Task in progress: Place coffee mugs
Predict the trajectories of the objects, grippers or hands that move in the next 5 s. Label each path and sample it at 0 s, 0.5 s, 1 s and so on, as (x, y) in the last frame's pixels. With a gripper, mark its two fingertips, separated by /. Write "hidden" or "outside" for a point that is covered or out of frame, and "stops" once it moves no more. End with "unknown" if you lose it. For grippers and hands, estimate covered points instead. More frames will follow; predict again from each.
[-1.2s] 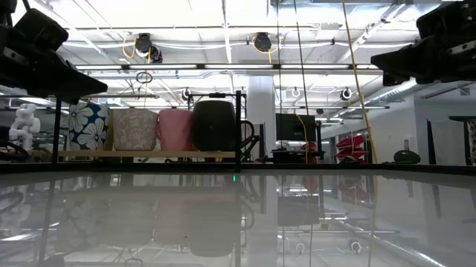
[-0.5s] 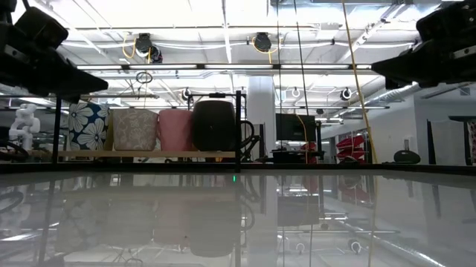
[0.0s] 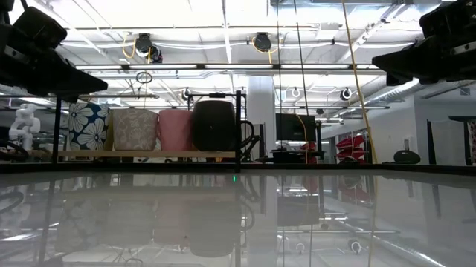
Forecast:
robot's left gripper: (106, 85)/(106, 85) (98, 61)/(97, 61) (90, 30)/(89, 30) (106, 55)/(106, 55) (114, 62)/(114, 62) (122, 90)/(121, 90) (123, 68)/(123, 68) (121, 72)/(121, 72) (120, 71)/(120, 71) (116, 67)/(116, 67) (117, 63)/(117, 63)
robot's right gripper: (376, 72)/(376, 72) (375, 59)/(375, 59) stops

